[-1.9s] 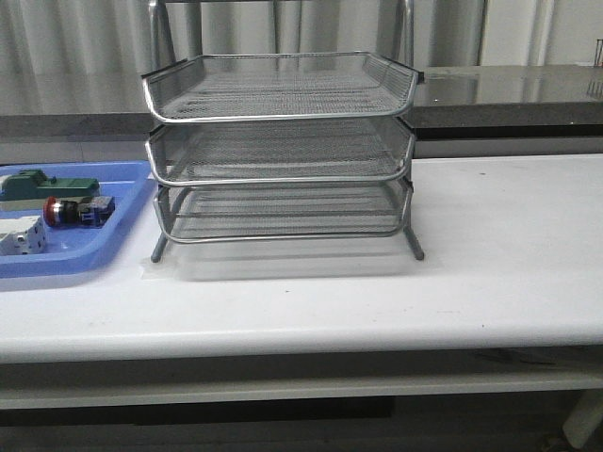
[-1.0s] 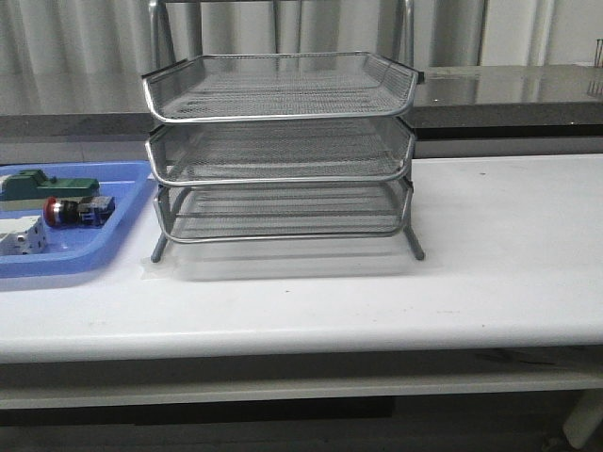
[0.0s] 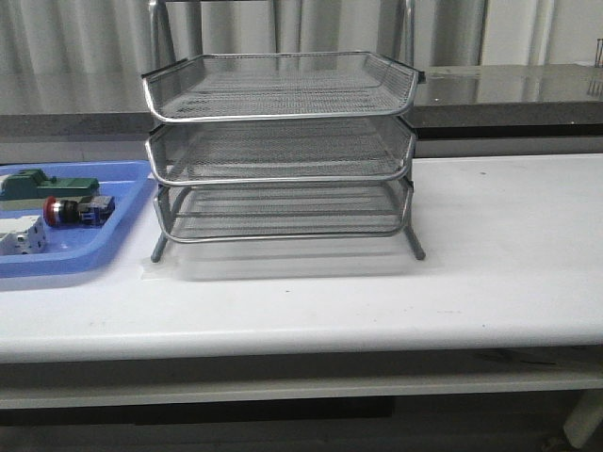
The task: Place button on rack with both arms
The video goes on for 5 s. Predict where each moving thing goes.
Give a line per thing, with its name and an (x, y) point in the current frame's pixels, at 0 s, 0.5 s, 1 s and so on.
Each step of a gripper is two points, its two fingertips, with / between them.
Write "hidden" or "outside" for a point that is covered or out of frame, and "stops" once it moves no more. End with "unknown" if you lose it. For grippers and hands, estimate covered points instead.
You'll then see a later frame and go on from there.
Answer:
robot's right gripper: outside outside outside (580, 123)/outside (481, 127)/(525, 164) (415, 141)/(446, 177) (391, 145)/(419, 180) (378, 149)/(404, 183) (376, 169)/(385, 183) (372, 173)/(380, 185) (379, 190)/(388, 203)

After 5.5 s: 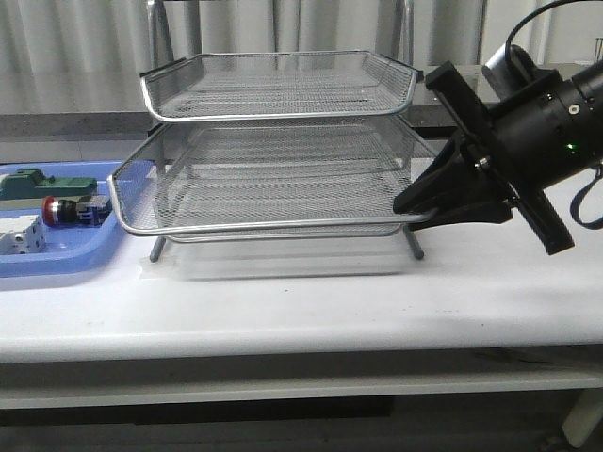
robot's right gripper: (400, 211)/(411, 225) (409, 227)/(425, 246) (412, 183)/(449, 221) (529, 173)/(581, 196) outside outside outside outside stops

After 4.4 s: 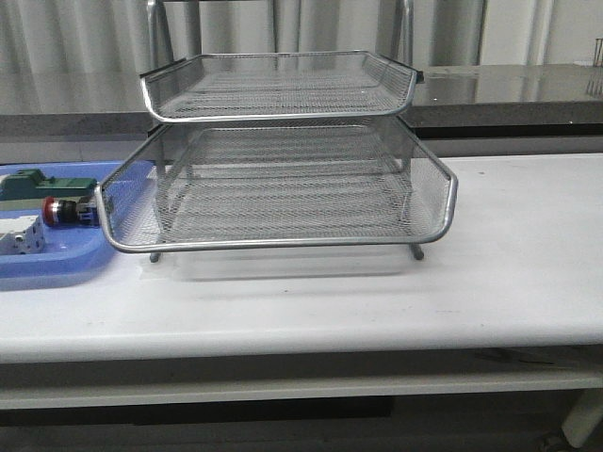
robot's left gripper: outside outside outside outside outside outside/(36, 93) (52, 126)/(78, 151) (69, 165)/(90, 191) (77, 176)/(96, 204) (80, 200)/(98, 227) (81, 204)/(98, 229)

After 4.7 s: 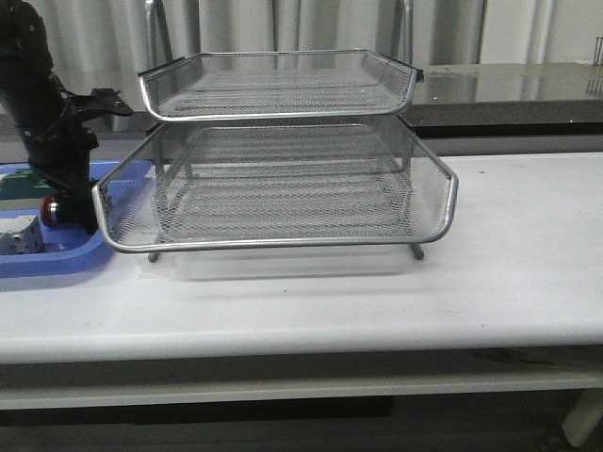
red-capped push button: (77, 211) (74, 194) (70, 177) (48, 94) (7, 21) (86, 17) (242, 117) (254, 149) (266, 181) (273, 200) (273, 200)
robot's left gripper: (80, 202)/(99, 229) (84, 206)/(94, 220) (75, 183)/(85, 194) (54, 86)/(70, 96) outside/(18, 23) (97, 9)/(114, 16) (260, 110)/(276, 120) (291, 161)/(307, 174) (288, 161)/(311, 181) (289, 98)/(318, 111) outside

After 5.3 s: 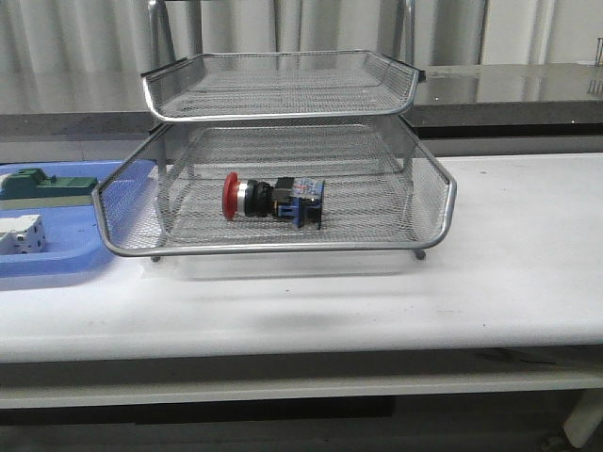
red-capped push button: (273, 200) (273, 200) (273, 200) (273, 200) (273, 200) (273, 200) (273, 200) (273, 200) (274, 197) (277, 179) (278, 162)
silver wire mesh tray: (275, 187) (275, 187) (275, 187) (275, 187) (275, 187) (275, 187) (275, 187) (275, 187) (276, 185) (279, 172) (280, 159)
robot's right gripper: outside outside outside outside outside outside outside (409, 257)/(409, 257) (345, 311)/(345, 311) (306, 264)/(306, 264) (322, 228)/(322, 228)

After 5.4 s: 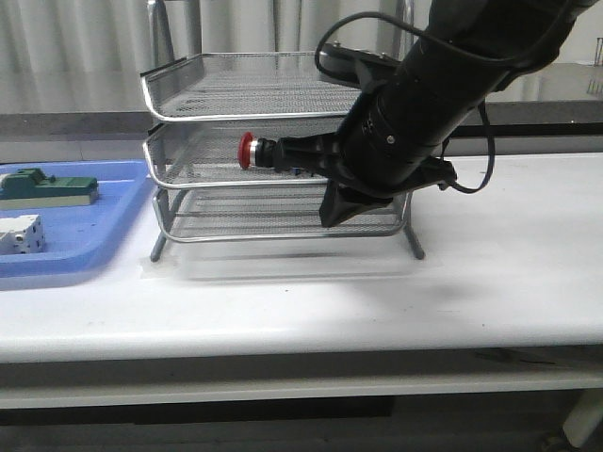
robot's right gripper: (325, 218)/(325, 218) (348, 183)/(348, 183) (521, 91)/(521, 91) outside outside outside outside outside outside stops

